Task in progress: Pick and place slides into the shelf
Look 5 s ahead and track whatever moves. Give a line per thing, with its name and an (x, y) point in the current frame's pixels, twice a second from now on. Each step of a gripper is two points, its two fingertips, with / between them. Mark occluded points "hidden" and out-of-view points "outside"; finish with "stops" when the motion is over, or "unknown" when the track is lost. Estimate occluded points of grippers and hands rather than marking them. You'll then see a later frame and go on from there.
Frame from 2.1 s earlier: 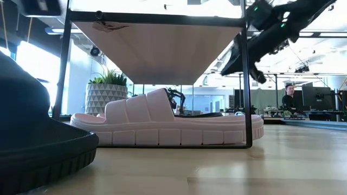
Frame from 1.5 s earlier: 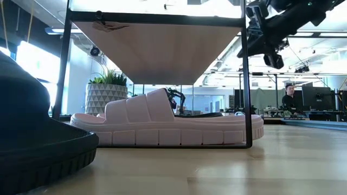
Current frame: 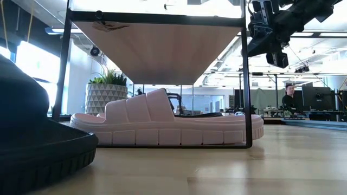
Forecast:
black slide sandal: (32, 131) (14, 122) hidden hidden hidden hidden hidden hidden (124, 0) (125, 0) (129, 0)
robot's right gripper: (244, 57)/(244, 57) (244, 57)/(244, 57) (243, 56)/(243, 56) outside outside outside outside outside outside outside outside

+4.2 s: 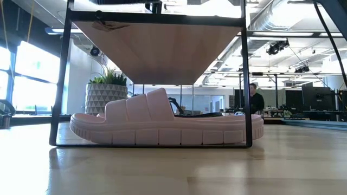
black slide sandal: (124, 0) (127, 0) (130, 0) (133, 0) (136, 0) (133, 0) (124, 1) (137, 1) (151, 1) hidden hidden
robot's right gripper: outside outside outside outside outside outside outside outside outside/(143, 0) outside outside

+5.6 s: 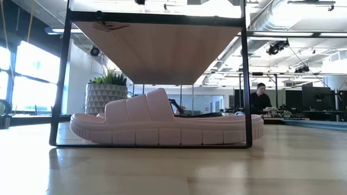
robot's left gripper: outside outside outside outside outside outside (109, 15)/(110, 12) (116, 33)/(117, 30) (116, 43)/(118, 38) (111, 56)/(116, 46) (106, 62)/(116, 48)

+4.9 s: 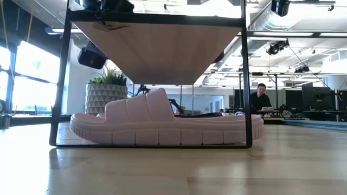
robot's left gripper: (109, 60)/(117, 45) (98, 59)/(108, 45) (52, 24)/(54, 2) outside outside outside outside outside outside outside outside
robot's right gripper: outside outside outside outside/(248, 5) (241, 4)/(242, 15) (241, 5)/(242, 15) (241, 5)/(242, 15) (241, 4)/(242, 14) (241, 4)/(242, 14) (241, 4)/(242, 14) outside/(239, 10)

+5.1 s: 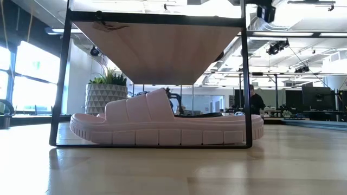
robot's right gripper: outside/(235, 3) outside outside outside outside outside outside outside outside outside outside

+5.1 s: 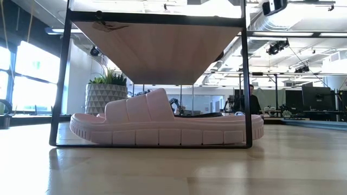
black slide sandal: hidden hidden (138, 2) (149, 5) (159, 9) (162, 13) (163, 16) stops
robot's right gripper: outside outside outside outside/(212, 3) (215, 8)/(219, 15) (222, 17)/(232, 29) (223, 31)/(240, 49) (231, 28)/(246, 44) (227, 19)/(230, 25) (210, 54)/(210, 54) (210, 56)/(210, 56)

